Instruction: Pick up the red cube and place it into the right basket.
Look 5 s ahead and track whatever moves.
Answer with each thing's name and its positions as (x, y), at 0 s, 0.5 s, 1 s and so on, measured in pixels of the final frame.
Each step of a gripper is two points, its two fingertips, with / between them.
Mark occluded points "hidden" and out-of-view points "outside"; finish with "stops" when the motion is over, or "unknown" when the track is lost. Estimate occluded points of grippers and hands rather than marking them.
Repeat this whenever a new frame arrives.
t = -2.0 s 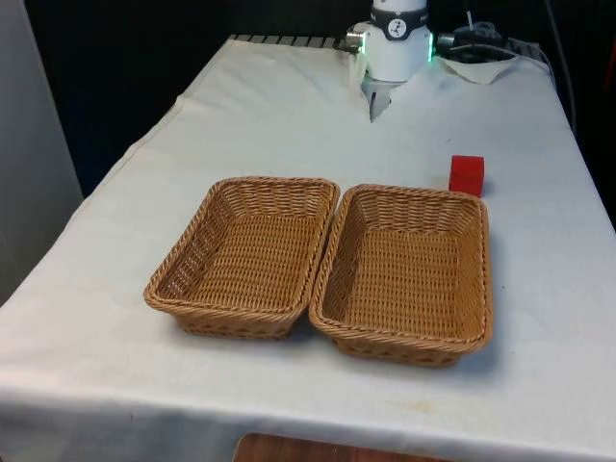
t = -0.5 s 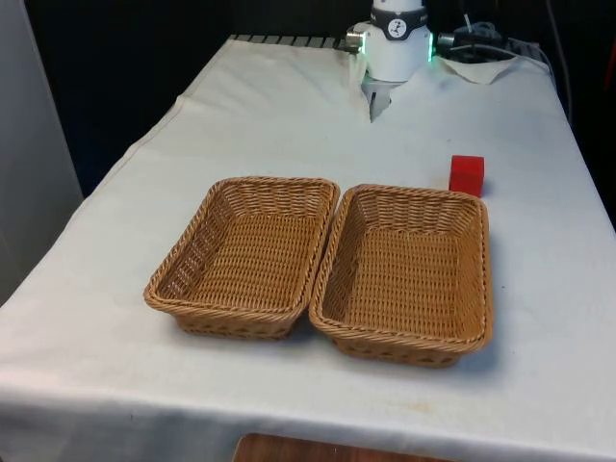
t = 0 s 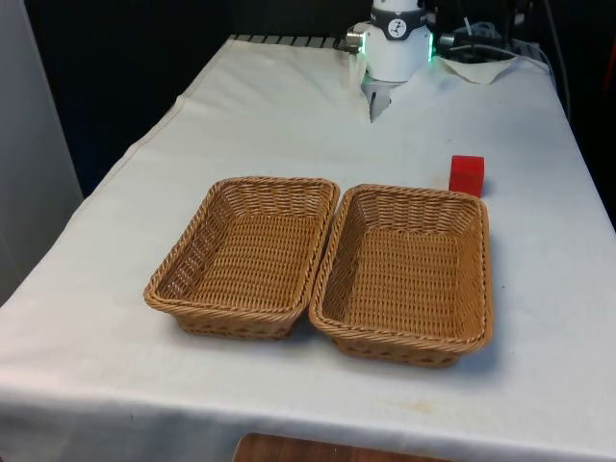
red cube: (467, 177) (467, 177) (467, 177) (467, 177) (467, 177) (467, 177) (467, 177) (467, 177) (467, 177) (467, 177) (472, 166)
black two-finger gripper: (437, 38)/(506, 42) (451, 68)/(520, 72) (465, 98)/(534, 102) (463, 118)/(530, 122) (450, 132)/(515, 136) (445, 151)/(509, 155) (439, 160)/(502, 163) (436, 168)/(496, 171) (440, 175)/(491, 178) (443, 182)/(487, 185) (450, 177)/(490, 180)

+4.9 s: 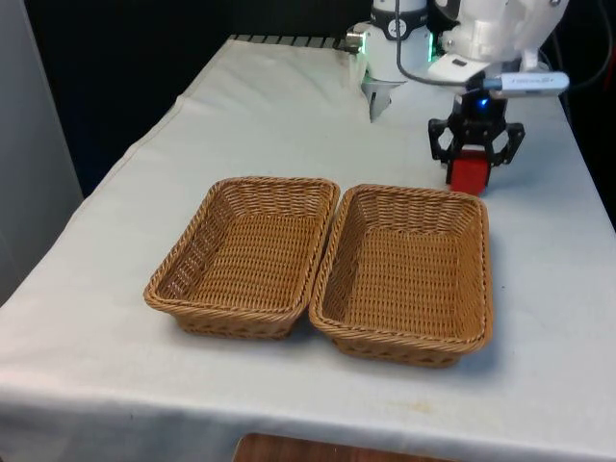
red cube: (470, 173) (483, 137) (490, 106) (487, 77) (465, 66) (428, 71) (390, 80) (349, 93) (313, 120) (281, 155) (263, 193)
black two-finger gripper: (448, 184)/(487, 187) (461, 149)/(502, 152) (467, 119)/(510, 122) (464, 90)/(508, 94) (441, 80)/(486, 83) (404, 86)/(450, 90) (366, 95)/(412, 100) (325, 108)/(371, 115) (290, 134)/(335, 142) (257, 167)/(302, 177) (241, 204)/(283, 215)

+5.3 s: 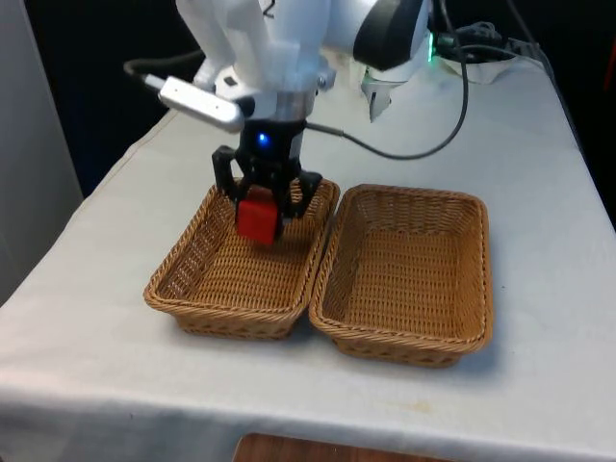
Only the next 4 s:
red cube: (259, 218) (257, 234) stops
black two-finger gripper: (237, 226)/(278, 239) (230, 237)/(280, 253) (221, 232)/(287, 253) (226, 213)/(292, 234) (240, 195)/(308, 217) (266, 180)/(338, 200) (289, 165)/(364, 183) (300, 151)/(377, 166) (312, 136)/(390, 148)

